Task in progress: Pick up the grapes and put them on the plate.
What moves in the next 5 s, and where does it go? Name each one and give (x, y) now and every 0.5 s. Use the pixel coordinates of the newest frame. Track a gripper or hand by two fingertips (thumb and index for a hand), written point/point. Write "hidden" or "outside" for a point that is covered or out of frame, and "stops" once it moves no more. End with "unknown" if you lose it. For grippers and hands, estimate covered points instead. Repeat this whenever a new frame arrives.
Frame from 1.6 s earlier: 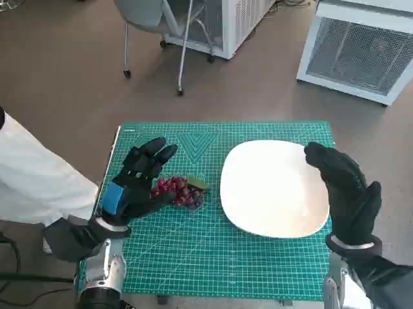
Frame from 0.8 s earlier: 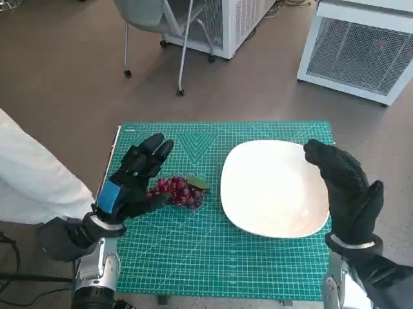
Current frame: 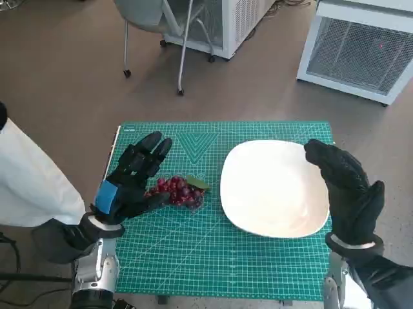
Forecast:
left robot hand: (169, 195)/(160, 133) (171, 202)/(163, 141) (172, 209)/(166, 149) (170, 208)/(168, 159) (172, 206)/(173, 163) (176, 205)/(175, 161) (181, 203)/(179, 162) (183, 200)/(180, 166) (183, 197)/(179, 170) stops
right black-gloved robot hand: (380, 182)/(310, 141) (381, 181)/(311, 140) (382, 180)/(312, 139) (384, 181)/(313, 140) (386, 181)/(315, 139) (387, 181)/(317, 139) (389, 181)/(319, 139) stops

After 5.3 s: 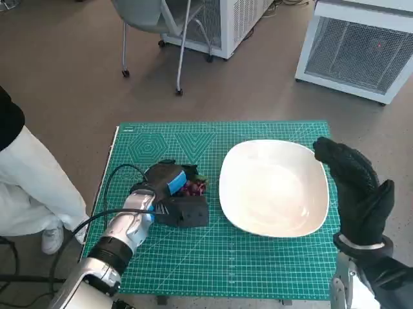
bunch of red grapes: (181, 187) (180, 187) (182, 178) (181, 165) (186, 162) (207, 163) (260, 169) (284, 173) (286, 175) (284, 180) (285, 187)
left robot hand: (182, 193)/(179, 173) (181, 194)/(178, 174) (182, 187)/(179, 164) (178, 175)/(175, 145) (182, 173)/(179, 141) (203, 174)/(201, 142) (255, 179)/(256, 145) (279, 183)/(283, 148) (281, 186)/(286, 151) (284, 189)/(296, 152) (283, 189)/(299, 142)
right black-gloved robot hand: (390, 181)/(321, 138) (389, 181)/(320, 139) (391, 181)/(321, 139) (393, 180)/(322, 139) (394, 182)/(323, 139) (404, 182)/(331, 137) (409, 186)/(334, 139) (412, 191)/(341, 140) (412, 196)/(347, 141) stops

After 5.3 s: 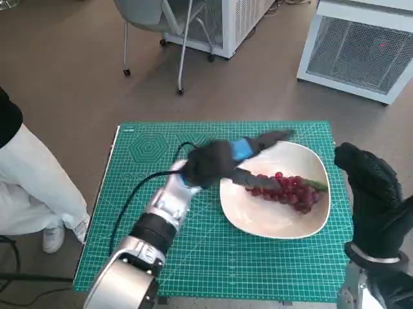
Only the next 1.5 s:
left robot hand: (280, 186)/(295, 132) (233, 147)/(233, 98) (181, 144)/(184, 96) (156, 151)/(159, 100)
right black-gloved robot hand: (412, 196)/(344, 144) (410, 191)/(338, 142) (405, 188)/(334, 140) (403, 184)/(331, 137)

